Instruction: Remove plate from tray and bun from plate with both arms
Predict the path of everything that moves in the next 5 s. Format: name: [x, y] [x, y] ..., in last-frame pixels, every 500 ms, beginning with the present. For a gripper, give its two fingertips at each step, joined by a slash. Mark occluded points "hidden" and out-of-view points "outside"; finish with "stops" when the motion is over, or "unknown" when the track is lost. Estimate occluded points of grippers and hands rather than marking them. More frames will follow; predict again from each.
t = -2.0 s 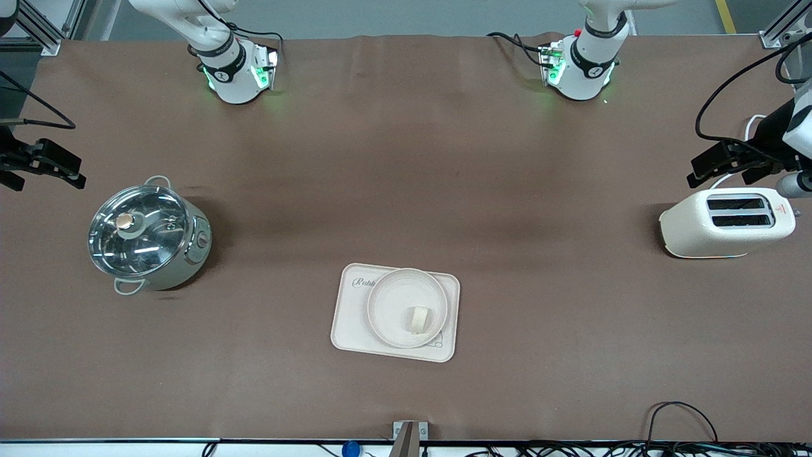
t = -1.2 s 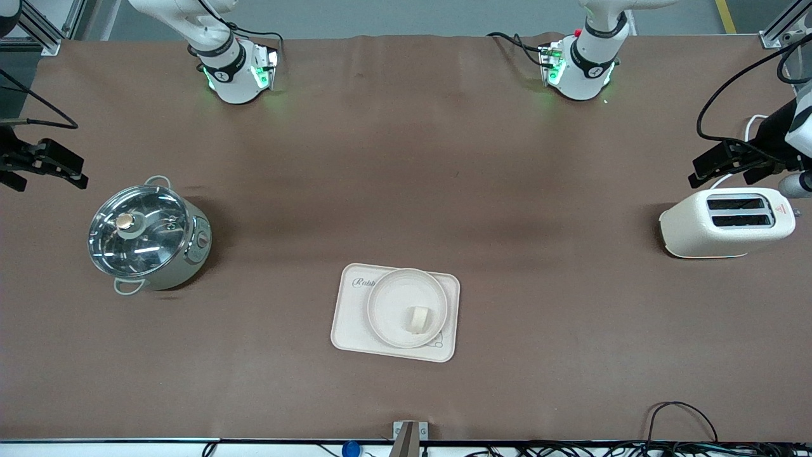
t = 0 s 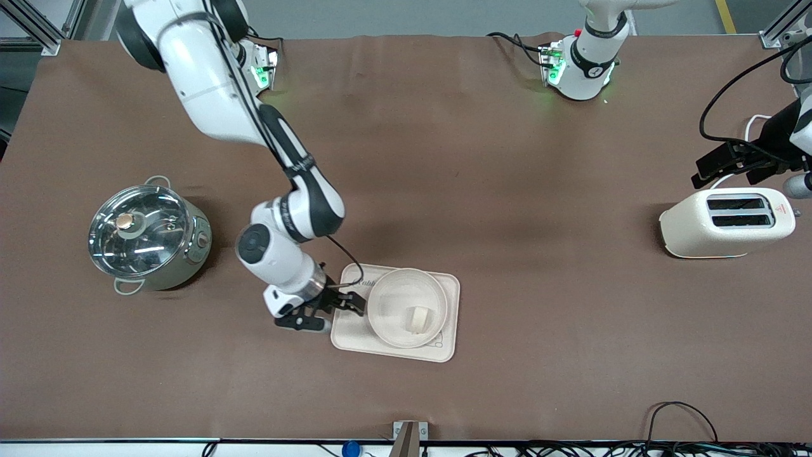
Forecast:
round white plate: [407, 307] [408, 308] [409, 311] [413, 290] [431, 230] [444, 200] stops
small pale bun: [419, 320] [419, 322] [422, 328] [426, 308] [445, 245] [458, 212] [461, 206] [462, 206] [462, 206] [462, 206] hidden
robot's left gripper: [696, 184]/[747, 180] [697, 184]/[747, 180] [696, 183]/[746, 179] [698, 182]/[748, 178] [698, 182]/[748, 178] [698, 182]/[748, 178] [696, 183]/[746, 179] [633, 195]/[681, 196] [515, 236]/[557, 238] [451, 239]/[487, 241] [431, 232]/[464, 230]
robot's right gripper: [330, 311]/[360, 313] [355, 318]/[372, 319] [371, 318]/[375, 318] [365, 303]/[367, 303] [392, 235]/[393, 235] [406, 205]/[411, 203] [386, 226]/[414, 220] [302, 278]/[339, 272] [182, 281]/[223, 277] [73, 236]/[117, 234] [59, 173]/[108, 169]

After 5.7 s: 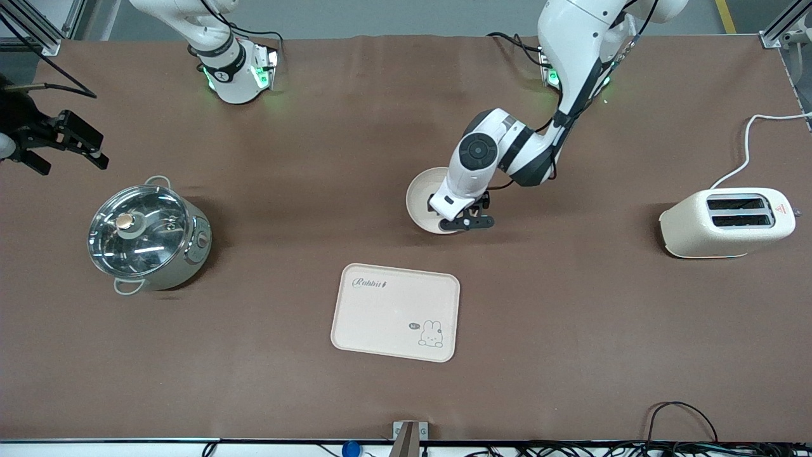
robot's left gripper: [438, 211]/[471, 210] [433, 208]/[464, 207] [438, 208]/[466, 207] [448, 209]/[454, 209] [453, 210]/[457, 210] [498, 238]/[502, 238] [524, 264]/[527, 264] [522, 270]/[547, 272] [567, 261]/[606, 257] [607, 216]/[654, 209] [642, 188]/[693, 178]

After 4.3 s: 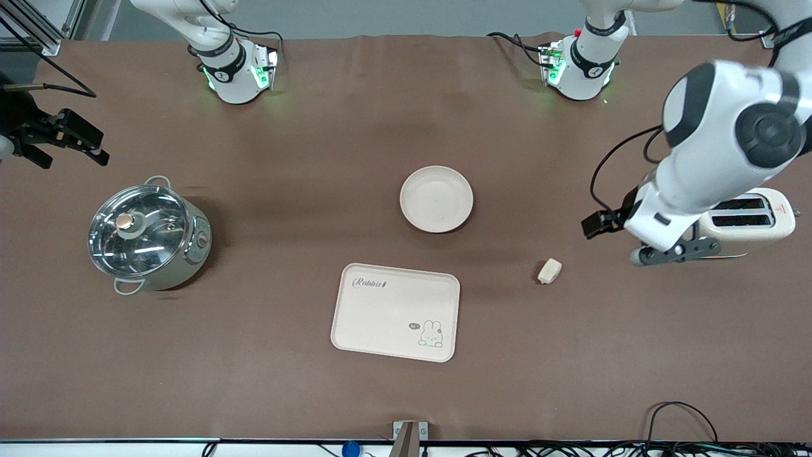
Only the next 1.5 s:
robot's left gripper: [590, 234]/[633, 228] [631, 192]/[683, 184] [677, 191]/[728, 180] [679, 192]/[730, 181]

